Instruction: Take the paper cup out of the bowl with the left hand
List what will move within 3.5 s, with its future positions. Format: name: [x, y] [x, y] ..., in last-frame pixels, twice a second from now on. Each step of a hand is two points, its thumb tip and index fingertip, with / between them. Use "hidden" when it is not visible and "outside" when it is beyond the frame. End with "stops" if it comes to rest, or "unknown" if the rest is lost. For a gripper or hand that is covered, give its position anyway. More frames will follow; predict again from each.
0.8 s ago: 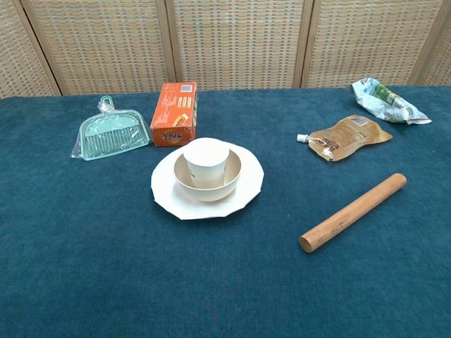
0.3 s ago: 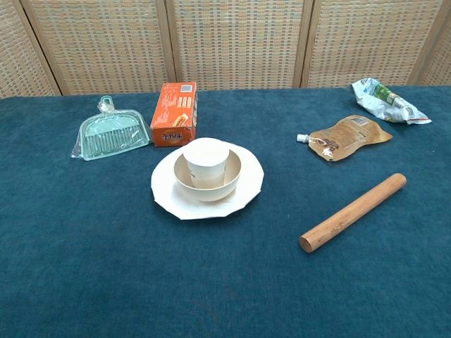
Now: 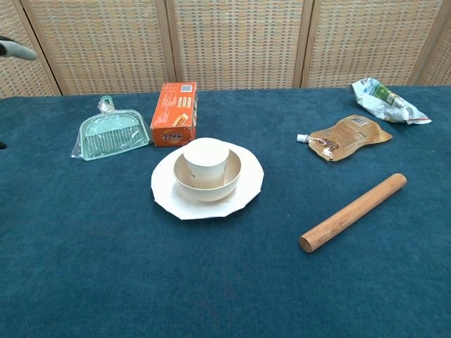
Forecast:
white paper cup: [206, 165] [206, 165] [206, 165] [206, 155] [162, 142] [103, 138] [99, 164] [99, 164]
left robot hand: [5, 146]/[35, 57] [117, 149]/[155, 88] [176, 163]/[214, 121] [190, 159]/[217, 128] [149, 142]/[170, 115] [89, 142]/[110, 111] [73, 173]/[100, 125] [42, 146]/[70, 75]

